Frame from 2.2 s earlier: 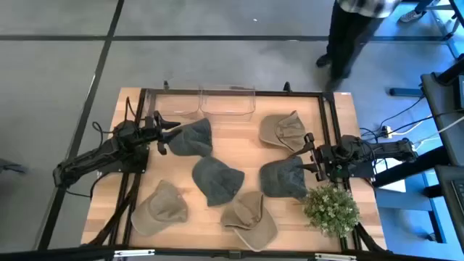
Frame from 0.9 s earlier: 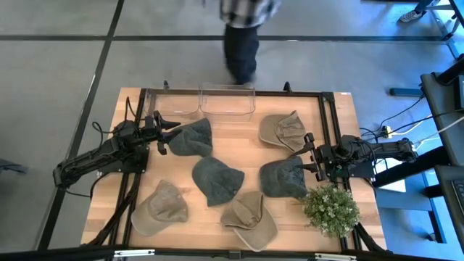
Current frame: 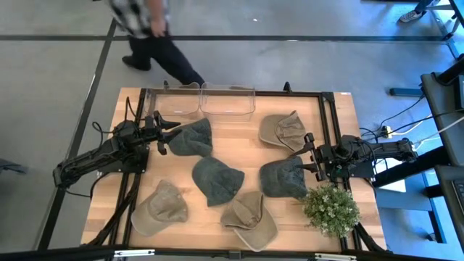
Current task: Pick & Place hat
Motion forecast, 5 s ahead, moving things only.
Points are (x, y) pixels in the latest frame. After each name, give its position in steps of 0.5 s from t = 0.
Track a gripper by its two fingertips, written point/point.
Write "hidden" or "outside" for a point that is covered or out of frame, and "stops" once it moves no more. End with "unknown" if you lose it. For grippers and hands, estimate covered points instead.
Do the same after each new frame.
robot's right gripper: (295, 166)/(291, 156) (295, 166)/(291, 156) (295, 166)/(291, 156) (295, 166)/(291, 156) (295, 166)/(291, 156) (295, 166)/(291, 156) (295, 166)/(292, 155) (299, 163)/(295, 153) (293, 138)/(294, 130) (298, 132)/(303, 126) (304, 146)/(308, 140)

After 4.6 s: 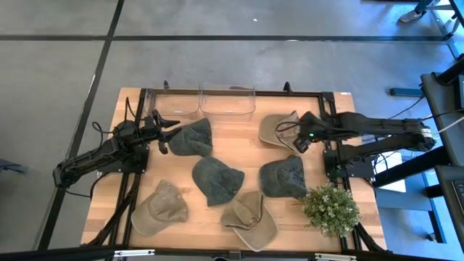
tan baseball cap: (283, 130) (283, 130) (283, 130) (283, 130) (283, 130) (284, 131) (284, 131) (280, 128) (271, 124) (251, 127) (260, 127)
robot's right gripper: (298, 135)/(304, 130) (306, 147)/(310, 141) (300, 151)/(303, 145) (293, 139)/(293, 131) (308, 144)/(304, 137) (309, 141)/(304, 136) (305, 139)/(303, 137) (294, 140)/(294, 140) (281, 135)/(281, 135) (259, 107)/(259, 107) (280, 100)/(280, 100)

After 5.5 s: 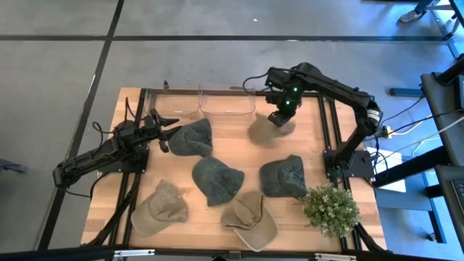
tan baseball cap: (269, 128) (259, 123) (247, 98) (246, 95) (246, 92) (245, 91) (248, 94) (249, 88) (247, 113) (238, 142) (234, 149)
robot's left gripper: (180, 120)/(182, 126) (180, 120)/(182, 126) (180, 120)/(182, 126) (180, 120)/(182, 126) (180, 120)/(182, 126) (180, 120)/(182, 126) (180, 120)/(182, 126) (180, 121)/(182, 128) (181, 122)/(182, 135) (205, 125)/(205, 139) (230, 133)/(227, 148)
robot's right gripper: (278, 127)/(278, 127) (262, 124)/(262, 124) (249, 87)/(249, 87) (245, 81)/(245, 81) (244, 82)/(244, 82) (247, 77)/(247, 77) (250, 88)/(251, 87) (250, 82)/(250, 82) (249, 113)/(249, 113) (244, 144)/(243, 143) (243, 161)/(243, 161)

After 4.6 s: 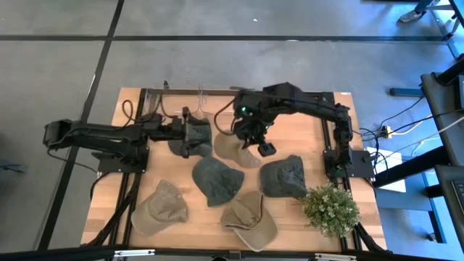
tan baseball cap: (236, 147) (234, 150) (232, 152) (230, 154) (229, 155) (227, 157) (224, 158) (219, 160) stops
robot's left gripper: (211, 124)/(211, 139) (233, 135)/(230, 150) (237, 146)/(232, 160) (236, 151)/(234, 156) (232, 151)/(232, 151) (232, 152)/(231, 152) (224, 159)/(224, 159) (220, 161)/(220, 161) (220, 160)/(220, 160) (220, 160)/(220, 160) (222, 156)/(222, 157)
robot's right gripper: (244, 150)/(243, 149) (243, 162)/(243, 162) (243, 156)/(243, 156) (243, 156)/(243, 156) (244, 154)/(243, 153) (248, 154)/(245, 144) (251, 159)/(245, 147) (245, 154)/(241, 141) (241, 166)/(235, 154) (238, 165)/(234, 157) (235, 159)/(234, 157)

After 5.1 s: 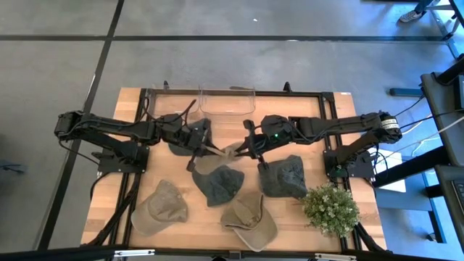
tan baseball cap: (218, 158) (226, 153) (232, 117) (230, 87) (230, 91) stops
robot's left gripper: (224, 153)/(224, 153) (224, 144)/(223, 148) (209, 130)/(209, 138) (206, 134)/(206, 141) (205, 135)/(204, 142) (205, 135)/(204, 142) (205, 136)/(204, 143) (206, 137)/(206, 144) (215, 143)/(215, 149) (210, 130)/(211, 135) (206, 129)/(206, 134)
robot's right gripper: (235, 156)/(234, 154) (238, 143)/(238, 141) (241, 102)/(242, 100) (242, 72)/(243, 71) (237, 78)/(238, 77) (235, 82)/(237, 77) (238, 74)/(243, 65) (246, 126)/(248, 116) (250, 136)/(252, 126) (246, 120)/(249, 111) (239, 118)/(242, 109)

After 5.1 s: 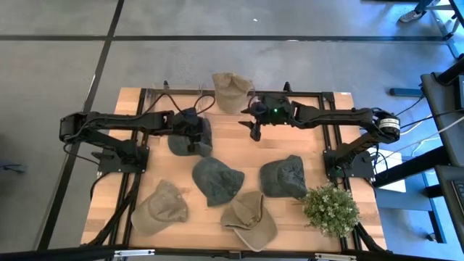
dark grey baseball cap: (191, 138) (191, 138) (191, 138) (191, 139) (191, 139) (191, 139) (193, 145) (194, 152) stops
robot's left gripper: (206, 130)/(207, 135) (215, 138)/(214, 144) (212, 129)/(210, 134) (209, 136)/(206, 140) (215, 137)/(210, 140) (213, 138)/(209, 141) (211, 143)/(209, 145) (203, 145)/(204, 146) (207, 142)/(207, 144) stops
robot's right gripper: (239, 122)/(241, 112) (240, 135)/(242, 125) (252, 134)/(254, 124) (253, 138)/(256, 128) (255, 143)/(256, 132) stops

